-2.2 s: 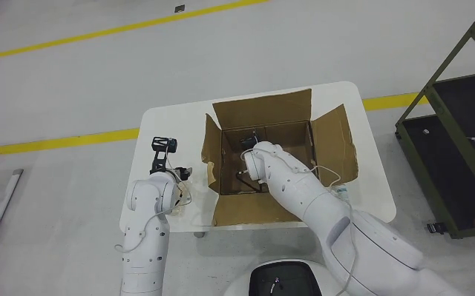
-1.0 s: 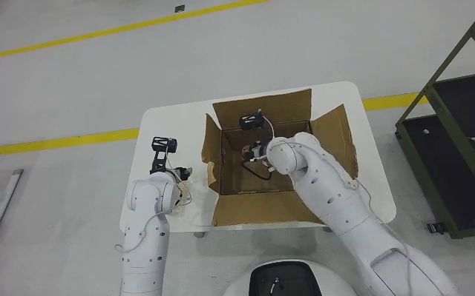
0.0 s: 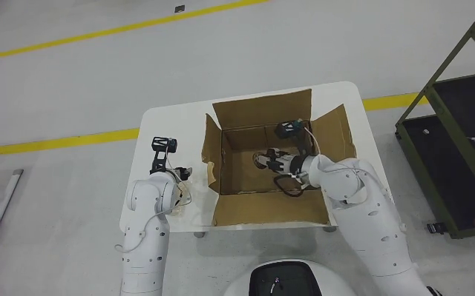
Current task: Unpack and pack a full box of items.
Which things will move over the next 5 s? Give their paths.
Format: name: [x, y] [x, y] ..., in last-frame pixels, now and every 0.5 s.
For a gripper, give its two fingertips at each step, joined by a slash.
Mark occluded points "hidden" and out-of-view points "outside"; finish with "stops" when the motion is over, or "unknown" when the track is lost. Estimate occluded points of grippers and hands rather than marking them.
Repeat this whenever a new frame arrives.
round metal flange: [260, 160] [268, 152] [277, 146] [295, 136] [335, 116] [354, 132] [372, 149] [380, 163] [371, 175] [364, 184] [360, 185]
robot's right gripper: [261, 159]/[264, 158] [270, 150]/[271, 150] [282, 141]/[281, 142] [283, 140]/[282, 140] [341, 115]/[337, 116] [386, 121]/[383, 122] [389, 145]/[389, 146] [383, 165]/[385, 167] [375, 180]/[378, 181] [365, 182]/[369, 182] [356, 182]/[370, 184]

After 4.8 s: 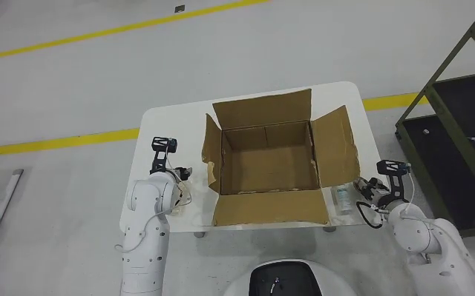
large clear plastic bottle: [177, 193] [177, 193] [177, 193] [177, 193] [177, 193] [177, 193] [176, 193] [176, 193] [175, 192] [172, 166] [175, 141]
robot's left gripper: [153, 166]/[194, 170] [153, 166]/[194, 170] [153, 166]/[194, 170] [153, 166]/[194, 170] [152, 179]/[192, 184] [149, 185]/[187, 188] [149, 189]/[187, 191] [155, 195]/[190, 196] [165, 196]/[182, 196] [161, 173]/[179, 172] [172, 144]/[189, 144]
robot's right gripper: [362, 182]/[367, 183] [357, 173]/[369, 175] [384, 114]/[385, 114] [329, 122]/[329, 122] [329, 122]/[329, 122] [329, 122]/[329, 122] [329, 122]/[329, 122] [329, 122]/[329, 122] [329, 122]/[329, 122] [335, 118]/[335, 118] [380, 110]/[381, 110]

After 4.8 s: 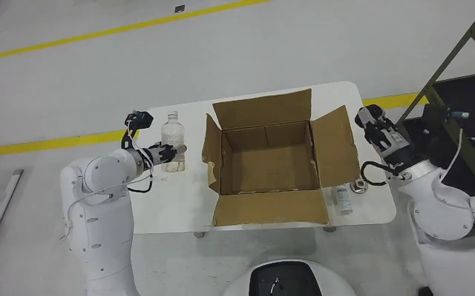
large clear plastic bottle: [173, 144] [177, 138] [183, 131] [212, 109] [225, 122] [238, 135] [248, 147] [251, 153] [249, 162] [246, 167] [243, 169]
robot's left gripper: [168, 149]/[185, 148] [172, 145]/[190, 144] [172, 134]/[190, 133] [220, 123]/[235, 126] [231, 134]/[246, 136] [244, 142]/[259, 143] [245, 157]/[259, 151] [245, 157]/[259, 151] [244, 173]/[259, 163] [240, 174]/[257, 166] [234, 177]/[252, 171]
robot's right gripper: [359, 109]/[359, 109] [365, 130]/[373, 133] [339, 146]/[363, 149] [338, 147]/[338, 148] [339, 146]/[339, 146] [339, 146]/[339, 146] [339, 146]/[339, 146] [339, 146]/[339, 146] [340, 146]/[340, 146] [337, 146]/[337, 146] [334, 148]/[334, 148]

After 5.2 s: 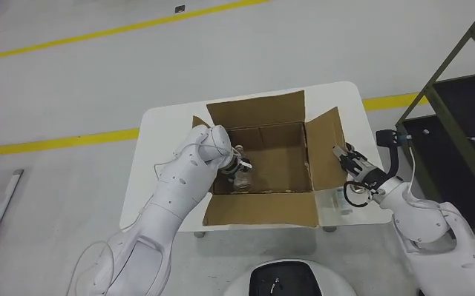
robot's left gripper: [233, 177]/[251, 171] [233, 178]/[256, 171] [233, 167]/[270, 156] [218, 153]/[254, 136] [192, 159]/[225, 140] [184, 153]/[216, 131] [188, 153]/[220, 132] [150, 133]/[193, 121] [142, 144]/[188, 136] stops
robot's right gripper: [333, 147]/[333, 147] [334, 150]/[335, 150] [331, 147]/[337, 148] [339, 140]/[339, 140] [335, 143]/[335, 143] [329, 139]/[340, 141] [357, 118]/[374, 116] [351, 123]/[365, 122] [371, 124]/[372, 124] [389, 174]/[389, 174] [381, 175]/[382, 175]

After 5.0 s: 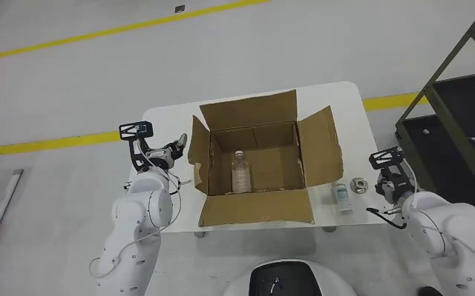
round metal flange: [359, 186] [359, 186] [359, 186] [359, 186] [359, 186] [359, 186] [361, 164] [329, 164] [297, 163] [275, 163] [265, 162]
robot's right gripper: [381, 175]/[382, 175] [377, 175]/[378, 174] [357, 183]/[375, 174] [353, 187]/[370, 179] [353, 187]/[370, 180] [355, 187]/[364, 183] [360, 164]/[365, 163] [361, 133]/[361, 132] [284, 155]/[288, 153] [276, 161]/[280, 159] [262, 155]/[267, 152]

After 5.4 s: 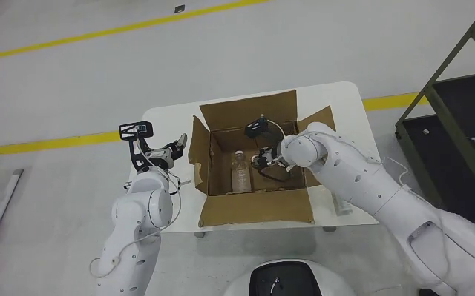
round metal flange: [258, 162] [260, 174] [259, 178] stops
small bottle with pale blue label: [343, 197] [343, 197] [343, 197] [343, 197] [343, 197] [343, 197] [343, 197] [343, 197] [343, 196] [353, 171] [359, 153]
robot's right gripper: [256, 161]/[261, 159] [256, 173]/[261, 170] [251, 177]/[261, 170] [248, 150]/[257, 145] [344, 92]/[344, 92] [402, 150]/[403, 150] [346, 177]/[369, 177] [338, 189]/[361, 189] [335, 195]/[355, 194] [339, 190]/[348, 190] [378, 119]/[382, 123]

